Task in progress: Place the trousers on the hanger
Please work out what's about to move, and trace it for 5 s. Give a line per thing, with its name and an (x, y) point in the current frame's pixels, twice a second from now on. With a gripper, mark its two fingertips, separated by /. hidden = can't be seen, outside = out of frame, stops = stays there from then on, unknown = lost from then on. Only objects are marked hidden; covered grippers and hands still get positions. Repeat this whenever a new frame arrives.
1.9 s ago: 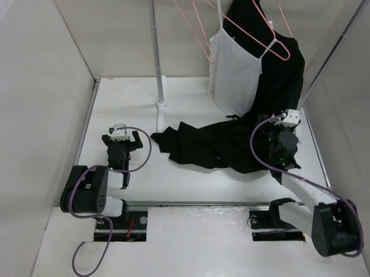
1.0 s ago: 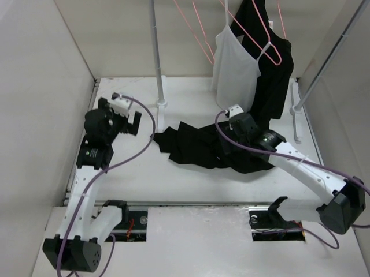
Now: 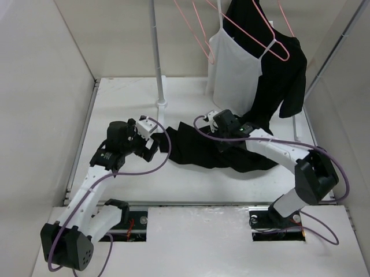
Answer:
black trousers: (219, 147) (182, 124) (194, 145) (202, 153) (198, 147) (190, 121) (184, 133) (182, 143) (182, 143) (181, 142) (182, 132)
robot's left gripper: (141, 134)/(157, 149) (133, 127)/(153, 139) (141, 130)/(157, 144) (138, 145)/(147, 162) (125, 122)/(126, 123) (76, 67)/(77, 67) (78, 117)/(99, 127) (78, 140)/(100, 143) (87, 149)/(107, 149) (92, 146)/(93, 146) (65, 113)/(66, 113)
robot's right gripper: (217, 147)/(217, 147) (169, 85)/(169, 85) (261, 106)/(261, 106) (278, 132)/(278, 132) (275, 126)/(275, 126) (289, 105)/(289, 105) (276, 122)/(293, 137) (269, 134)/(282, 150) (268, 141)/(277, 157) (273, 149)/(273, 149) (297, 103)/(297, 103)

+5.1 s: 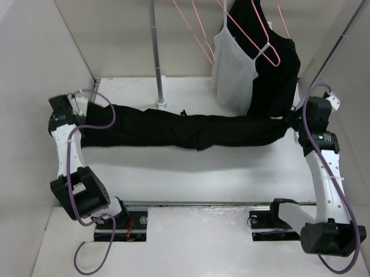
black trousers: (182, 129) (194, 147) (194, 147) (193, 146) (190, 145) (186, 138) (185, 128) (190, 122) (203, 151) stops
robot's left gripper: (73, 134)/(77, 134) (72, 148)/(95, 150) (92, 151)/(110, 151) (99, 152)/(99, 152) (92, 134)/(92, 134) (90, 119)/(91, 119) (82, 105)/(83, 105) (80, 110)/(81, 110) (81, 158)/(100, 161) (97, 136)/(115, 140) (96, 152)/(114, 157)
robot's right gripper: (292, 115)/(292, 115) (277, 132)/(291, 147) (271, 147)/(283, 163) (269, 158)/(276, 168) (272, 162)/(272, 162) (279, 142)/(279, 142) (285, 129)/(285, 129) (301, 114)/(301, 114) (285, 145)/(295, 163) (282, 143)/(292, 160) (276, 152)/(284, 169)

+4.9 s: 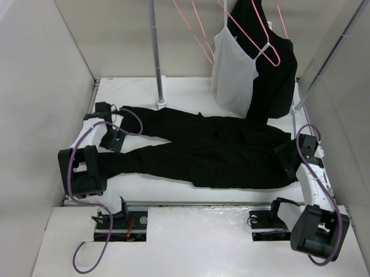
black trousers: (203, 152) (203, 152) (203, 152) (203, 152) (203, 151) (190, 130) (202, 147) (200, 153) stops
robot's left gripper: (96, 149)/(115, 154) (87, 153)/(107, 156) (74, 172)/(95, 168) (85, 171)/(92, 169) (90, 166)/(91, 166) (63, 107)/(64, 107) (83, 166)/(84, 166) (57, 152)/(80, 156) (102, 115)/(119, 116) (119, 119)/(133, 118) (120, 129)/(128, 127)
robot's right gripper: (276, 152)/(285, 169) (274, 156)/(282, 173) (273, 159)/(280, 175) (271, 158)/(278, 172) (273, 166)/(273, 166) (301, 125)/(301, 125) (292, 156)/(292, 156) (293, 141)/(302, 162) (286, 125)/(297, 142) (278, 125)/(287, 141) (279, 139)/(281, 142)

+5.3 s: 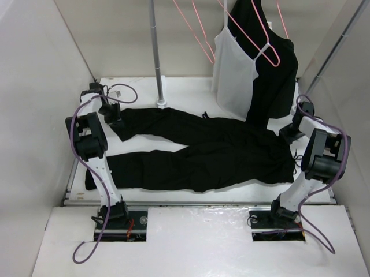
black trousers: (199, 154) (195, 151) (190, 150) (188, 156) (188, 156) (195, 148) (195, 148) (188, 158) (191, 160) stops
robot's left gripper: (124, 127)/(125, 127) (90, 89)/(91, 89) (82, 140)/(85, 139) (83, 130)/(101, 130) (110, 130)/(123, 130) (112, 118)/(113, 118) (81, 115)/(82, 116) (77, 153)/(78, 153) (81, 176)/(82, 176) (70, 190)/(93, 194) (93, 175)/(110, 179)
robot's right gripper: (281, 141)/(281, 141) (302, 115)/(302, 115) (299, 128)/(299, 128) (297, 129)/(297, 129) (295, 130)/(295, 130) (291, 128)/(291, 128) (296, 109)/(296, 109) (291, 128)/(291, 128) (297, 142)/(297, 143) (288, 140)/(296, 158) (259, 140)/(268, 149)

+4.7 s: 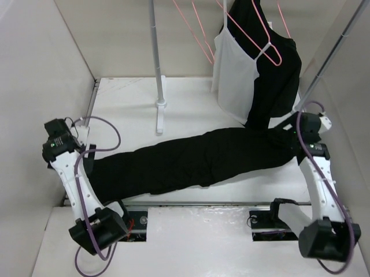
black trousers: (194, 161) (194, 161) (194, 149) (194, 146) (194, 146) (194, 147) (198, 148) (205, 150) (249, 147) (244, 144) (216, 144)
robot's left gripper: (62, 168)/(85, 171) (97, 185)/(113, 189) (94, 162)/(109, 167) (103, 138)/(120, 142) (93, 134)/(112, 136) (86, 144)/(106, 144) (90, 138)/(109, 139) (94, 141)/(113, 143) (118, 143)/(134, 147) (142, 148)/(156, 153) (145, 155)/(157, 159)
robot's right gripper: (280, 126)/(292, 142) (254, 153)/(261, 163) (261, 143)/(269, 156) (278, 140)/(289, 157) (274, 153)/(284, 168) (279, 153)/(279, 153) (289, 150)/(289, 150) (297, 151)/(297, 151) (324, 122)/(325, 122) (289, 110)/(290, 110) (216, 108)/(216, 108)

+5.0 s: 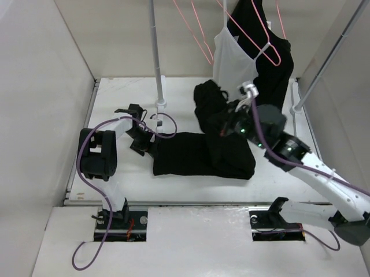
black trousers: (213, 144) (204, 153) (203, 149) (226, 142) (227, 151) (204, 153) (189, 155) (182, 156) (174, 157) (169, 158) (168, 158)
robot's left gripper: (145, 155)/(157, 159) (138, 151)/(150, 154) (140, 145)/(155, 148) (148, 150)/(163, 159) (130, 145)/(147, 150) (135, 149)/(151, 155) (130, 150)/(145, 154) (121, 148)/(135, 150) (129, 149)/(130, 149) (127, 148)/(132, 149) (107, 127)/(121, 128)
robot's right gripper: (207, 115)/(207, 115) (182, 136)/(182, 136) (198, 119)/(199, 119) (283, 112)/(283, 112) (323, 105)/(323, 105) (208, 123)/(209, 123) (166, 143)/(166, 143) (157, 152)/(157, 152) (145, 142)/(145, 142) (123, 159)/(141, 150) (142, 172)/(160, 157)

